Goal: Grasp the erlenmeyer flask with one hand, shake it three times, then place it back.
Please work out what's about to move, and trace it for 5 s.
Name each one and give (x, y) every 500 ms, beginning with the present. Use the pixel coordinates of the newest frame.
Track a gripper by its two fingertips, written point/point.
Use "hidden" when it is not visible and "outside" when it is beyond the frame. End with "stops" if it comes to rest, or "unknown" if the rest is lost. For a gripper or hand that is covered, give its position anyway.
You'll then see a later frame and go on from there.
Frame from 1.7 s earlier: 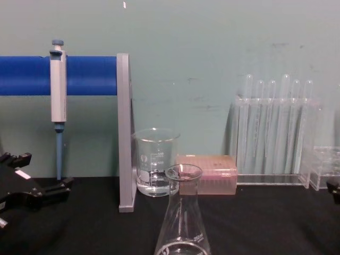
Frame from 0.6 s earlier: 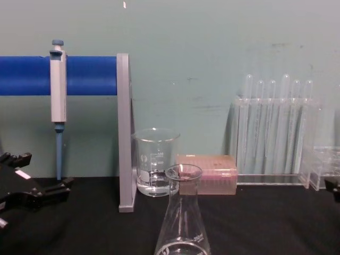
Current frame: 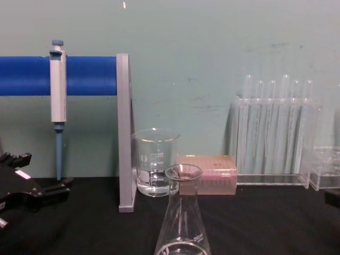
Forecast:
robot's right gripper: (329, 193)/outside (291, 197)/(319, 167) (254, 204)/(278, 171) (228, 207)/(251, 173) (204, 198)/(227, 167) (185, 192)/(209, 163) (170, 195)/(194, 167) (164, 196)/(189, 169) (160, 201)/(185, 172) stops

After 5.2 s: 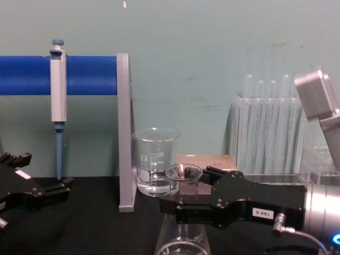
glass erlenmeyer flask: (183, 231) (183, 230) (184, 230) (184, 219) (184, 192) (200, 157) (186, 146) (146, 157) (164, 147) (239, 127) (267, 125)
robot's right gripper: (161, 200)/(186, 172) (165, 193)/(180, 177) (167, 191)/(179, 178) (168, 191)/(179, 178) (171, 147)/(183, 136) (193, 101)/(207, 93) (184, 95)/(198, 88) (128, 106)/(143, 96) (146, 98)/(162, 89) (225, 79)/(242, 72) (300, 77)/(319, 71)

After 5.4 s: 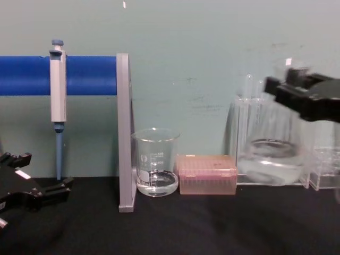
glass erlenmeyer flask: (278, 128) (188, 143) (156, 148) (198, 141) (263, 132) (279, 133) (216, 152) (177, 170) (174, 189) (175, 210) (176, 226)
robot's right gripper: (270, 82)/(288, 75) (160, 95)/(178, 86) (127, 99)/(146, 89) (198, 84)/(216, 76) (289, 79)/(307, 72) (271, 86)/(289, 79) (187, 104)/(204, 96) (161, 117)/(178, 109) (157, 137)/(173, 127) (155, 169)/(171, 157) (156, 187)/(171, 175)

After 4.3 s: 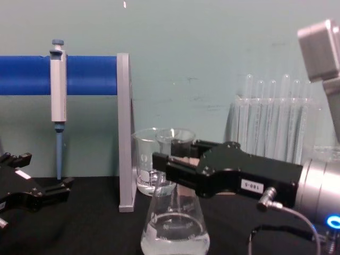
glass erlenmeyer flask: (175, 203) (176, 220) (176, 233) (176, 235) stops
robot's right gripper: (156, 156)/(172, 145) (156, 182)/(171, 169) (156, 191)/(171, 179) (157, 193)/(172, 181) (157, 193)/(172, 181) (154, 195)/(174, 180) (149, 201)/(181, 175) (150, 204)/(182, 178) (185, 214)/(217, 188) (261, 160)/(297, 144) (272, 165)/(308, 152)

